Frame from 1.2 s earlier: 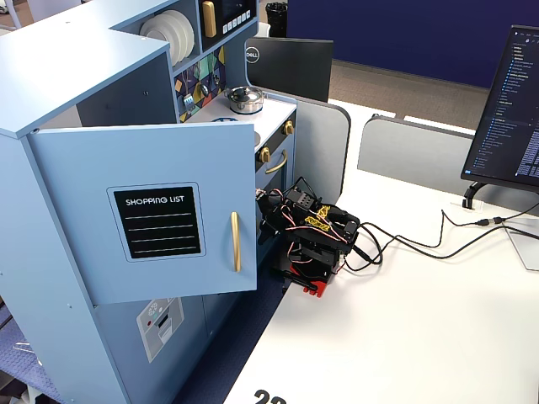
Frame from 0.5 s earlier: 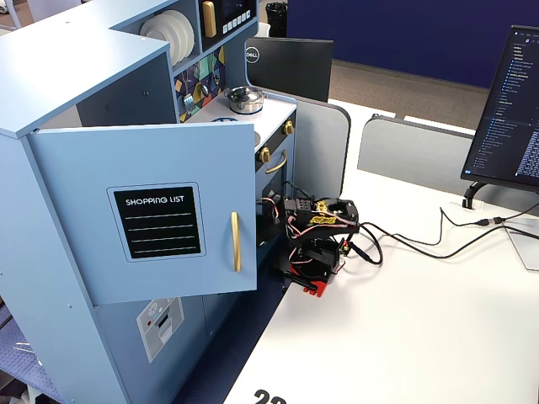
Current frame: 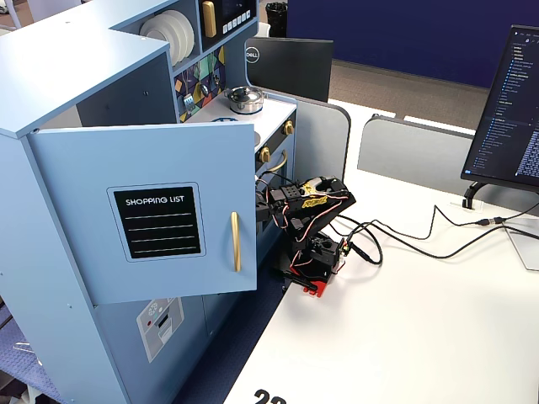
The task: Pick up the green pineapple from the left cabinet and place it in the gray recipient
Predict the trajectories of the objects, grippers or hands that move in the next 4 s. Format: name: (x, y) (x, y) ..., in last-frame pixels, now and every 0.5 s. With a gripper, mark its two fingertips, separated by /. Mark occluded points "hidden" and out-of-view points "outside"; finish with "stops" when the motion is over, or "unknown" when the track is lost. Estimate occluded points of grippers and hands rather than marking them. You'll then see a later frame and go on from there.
black robot gripper: (205, 233)/(205, 221) (182, 222)/(182, 202) (166, 222)/(166, 206) (166, 224)/(166, 214) (202, 188)/(204, 179) (203, 143)/(209, 136) (209, 153)/(214, 148) (229, 191)/(230, 186) (250, 230)/(246, 225)

